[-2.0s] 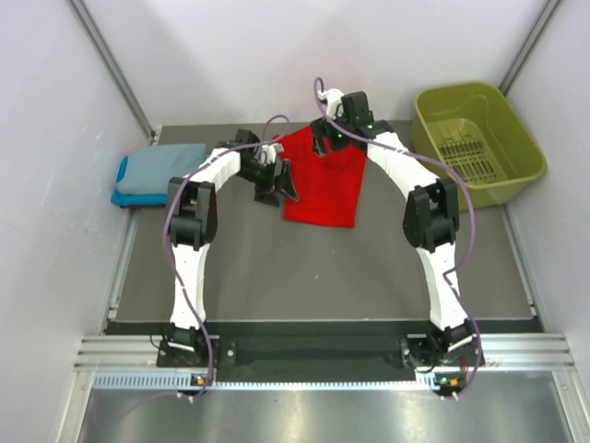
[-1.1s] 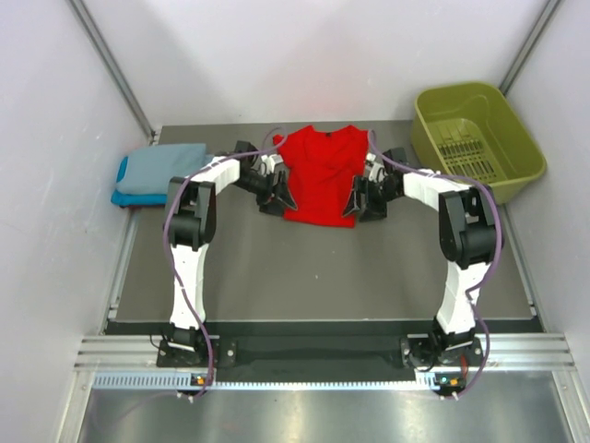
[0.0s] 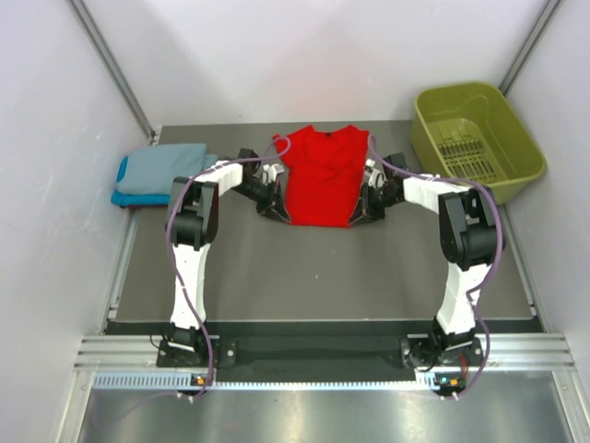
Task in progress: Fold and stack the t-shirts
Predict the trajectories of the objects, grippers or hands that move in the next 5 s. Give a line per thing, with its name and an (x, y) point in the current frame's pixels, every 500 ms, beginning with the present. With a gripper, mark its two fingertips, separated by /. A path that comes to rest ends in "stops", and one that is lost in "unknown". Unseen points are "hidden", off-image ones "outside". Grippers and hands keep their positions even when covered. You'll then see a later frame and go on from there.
red t-shirt: (323, 174) (326, 186) (328, 191) (328, 185) (326, 180) (324, 173) stops
robot's left gripper: (290, 222)/(290, 222) (295, 236)/(295, 236) (289, 227)/(289, 227) (297, 192)/(297, 192) (296, 165)/(296, 165) (287, 152)/(300, 157) (269, 134)/(293, 135) (259, 163)/(272, 157) (270, 176)/(281, 168) (288, 175)/(298, 170) (299, 178)/(303, 176)
robot's right gripper: (349, 223)/(350, 223) (358, 219)/(358, 220) (364, 222)/(364, 222) (357, 189)/(357, 189) (358, 163)/(359, 164) (353, 156)/(365, 157) (355, 146)/(375, 145) (344, 161)/(364, 159) (338, 173)/(357, 172) (337, 183)/(355, 183) (337, 183)/(355, 183)

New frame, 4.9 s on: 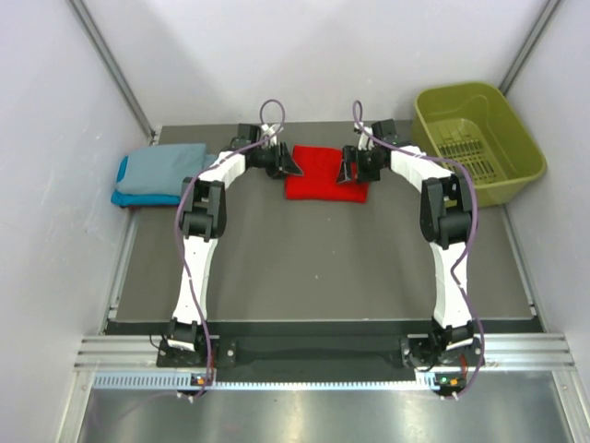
red t-shirt: (326, 174) (324, 175) (288, 175) (244, 180) (211, 167) (187, 159) (164, 152) (158, 160) (160, 165) (154, 162) (150, 167)
robot's left gripper: (298, 178)/(303, 175) (302, 179)/(302, 179) (266, 168)/(266, 168) (224, 167)/(224, 167) (196, 157)/(196, 157) (165, 145)/(165, 145) (140, 138)/(140, 138) (134, 143)/(134, 143) (122, 152)/(137, 152) (160, 116)/(191, 123) (175, 148)/(202, 151)
robot's right gripper: (337, 183)/(355, 183) (337, 185)/(356, 183) (355, 175)/(376, 171) (358, 182)/(379, 180) (357, 185)/(377, 183) (357, 190)/(376, 188) (356, 190)/(376, 189) (356, 192)/(376, 190) (354, 196)/(375, 194) (357, 192)/(379, 189) (365, 183)/(390, 179)

